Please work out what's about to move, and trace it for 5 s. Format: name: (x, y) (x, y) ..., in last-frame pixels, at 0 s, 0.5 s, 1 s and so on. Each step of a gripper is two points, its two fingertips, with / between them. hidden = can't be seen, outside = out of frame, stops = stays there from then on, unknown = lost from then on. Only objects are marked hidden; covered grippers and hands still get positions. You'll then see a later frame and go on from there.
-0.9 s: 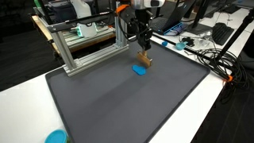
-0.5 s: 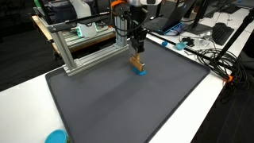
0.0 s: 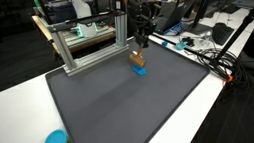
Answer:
wooden roller: (138, 58) (144, 58) (141, 63) (140, 65) (138, 65) (127, 69) (129, 52) (132, 35) (128, 24) (126, 27) (116, 24)
gripper: (144, 42)/(139, 38) (152, 39)/(147, 36) (149, 47)/(145, 44) (149, 49)/(144, 45) (147, 49)/(143, 45) (137, 53)/(134, 49) (137, 52)/(135, 47) (141, 16)/(141, 13) outside (124, 4)/(129, 2) outside

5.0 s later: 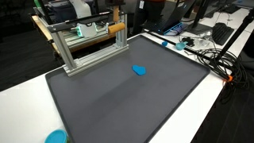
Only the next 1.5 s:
wooden roller: (116, 24) (111, 25) (112, 27) (112, 28)
gripper: outside (106, 2)/(113, 1) (107, 4)/(115, 4) (108, 7)/(114, 6)

